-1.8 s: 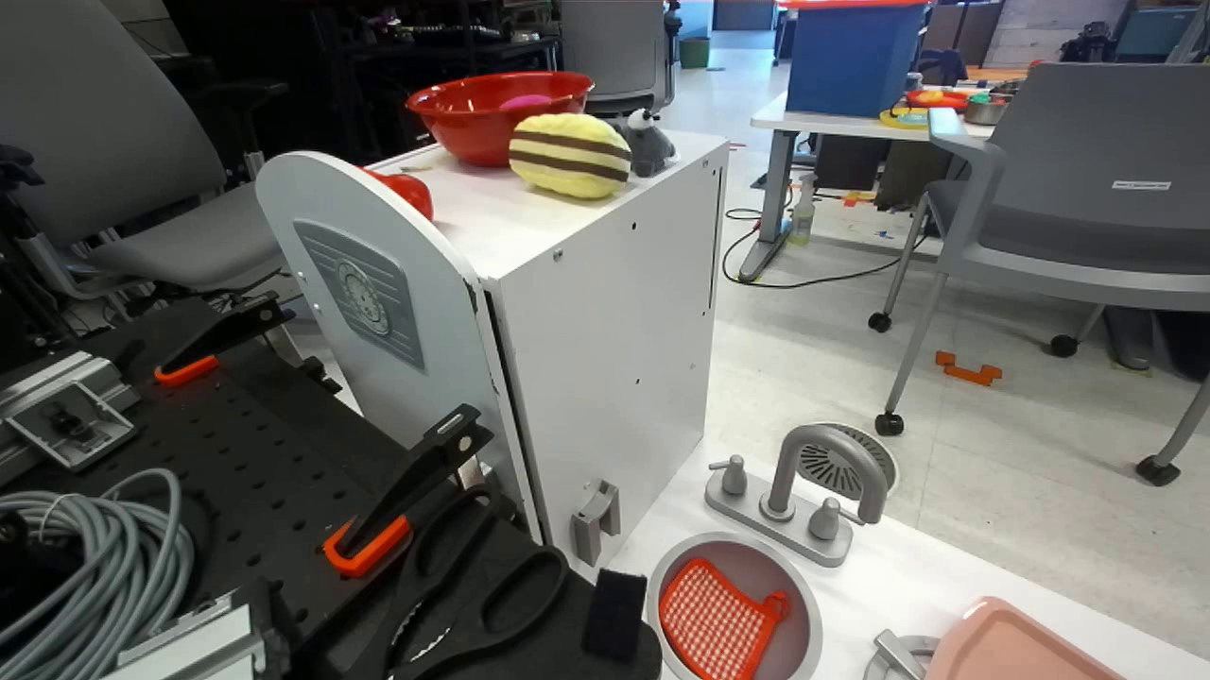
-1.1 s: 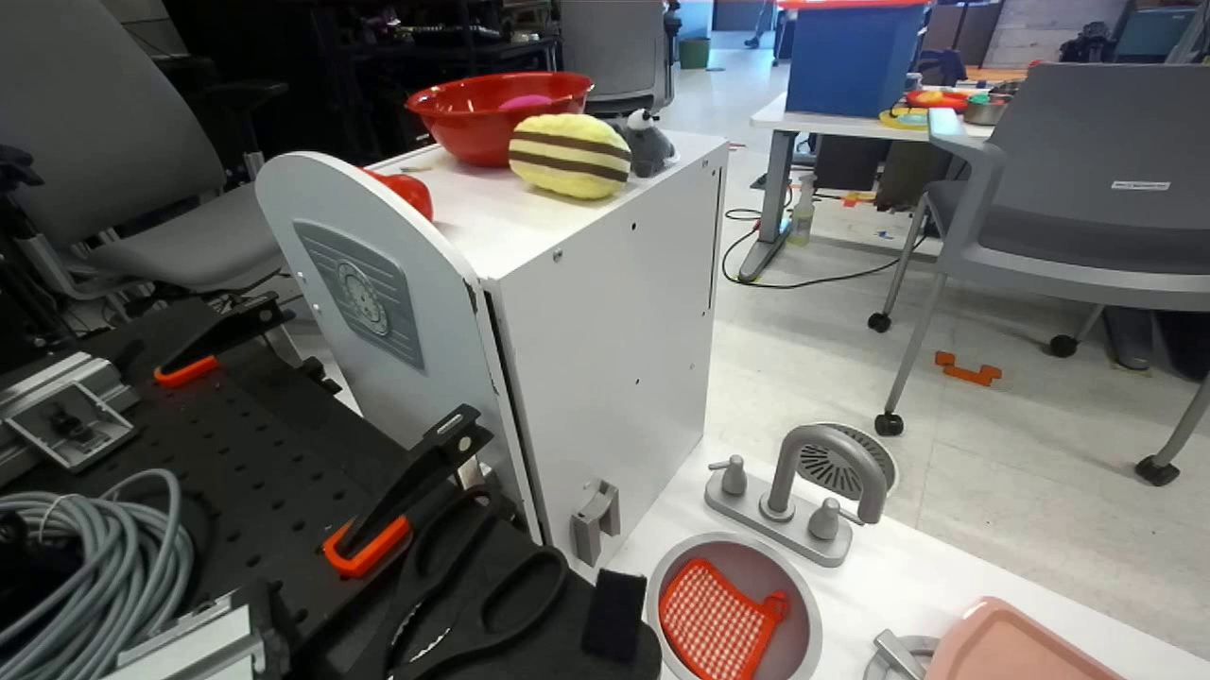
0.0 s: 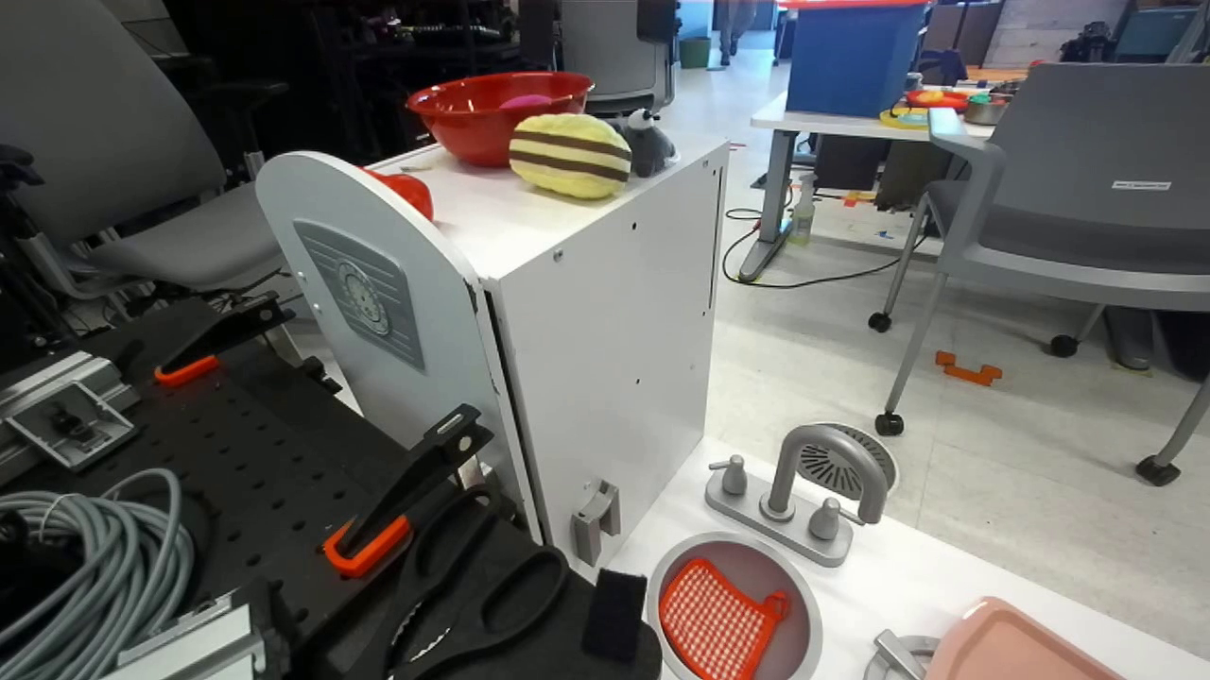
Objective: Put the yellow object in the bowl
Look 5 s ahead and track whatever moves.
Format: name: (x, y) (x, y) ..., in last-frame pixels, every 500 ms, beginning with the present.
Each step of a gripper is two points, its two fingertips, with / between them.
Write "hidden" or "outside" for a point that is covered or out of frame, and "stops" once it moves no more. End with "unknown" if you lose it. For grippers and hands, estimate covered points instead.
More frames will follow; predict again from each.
black robot gripper: (537, 57)/(654, 40) (549, 68)/(671, 51) (543, 80)/(666, 67) (540, 83)/(659, 72) (550, 84)/(641, 71) (564, 86)/(617, 70) (572, 87)/(606, 70) (575, 90)/(607, 73) (576, 101)/(603, 86) (581, 113)/(597, 100) (589, 133)/(592, 125)

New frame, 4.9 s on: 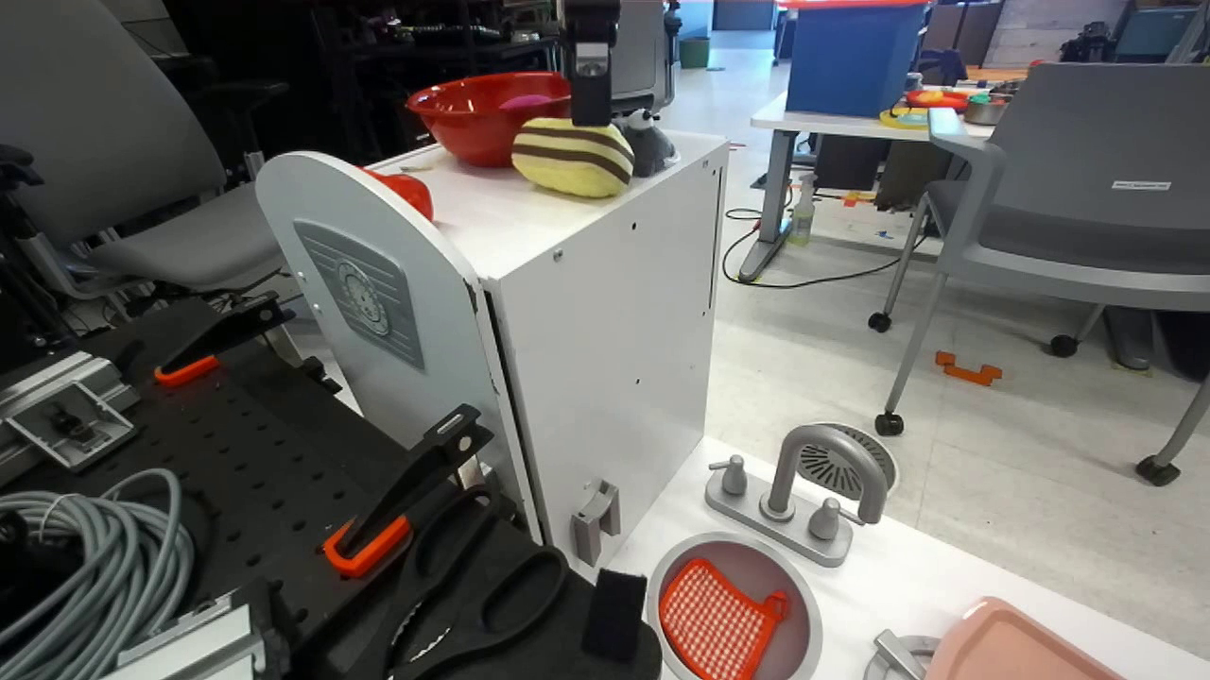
yellow plush toy with brown stripes: (573, 155) (568, 154) (562, 160) (561, 160) (570, 149) (584, 100) (603, 59) (603, 41) (593, 15) (541, 43) (496, 75)
black robot gripper: (588, 132)/(592, 125) (590, 138)/(595, 129) (594, 150)/(601, 145) (602, 156)/(609, 156) (613, 143)/(622, 142) (630, 89)/(643, 83) (644, 44)/(657, 34) (641, 24)/(654, 15) outside outside outside

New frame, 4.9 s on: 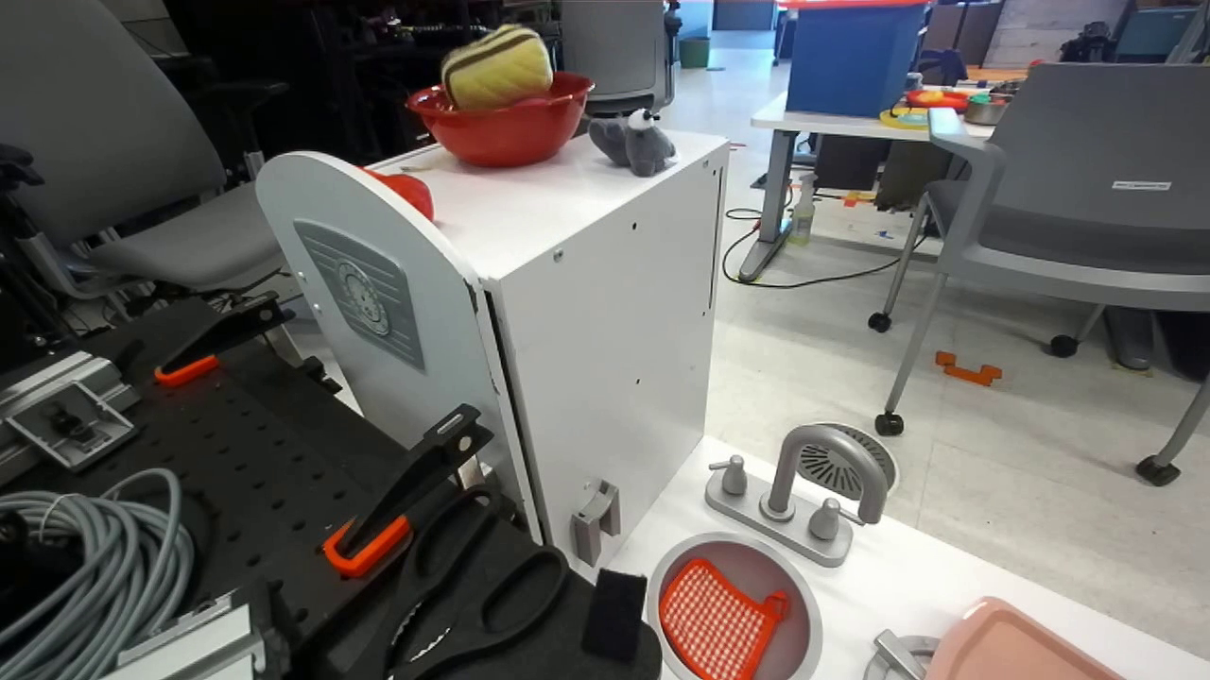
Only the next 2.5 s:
yellow plush toy with brown stripes: (497, 70) (494, 88) (492, 98) stops

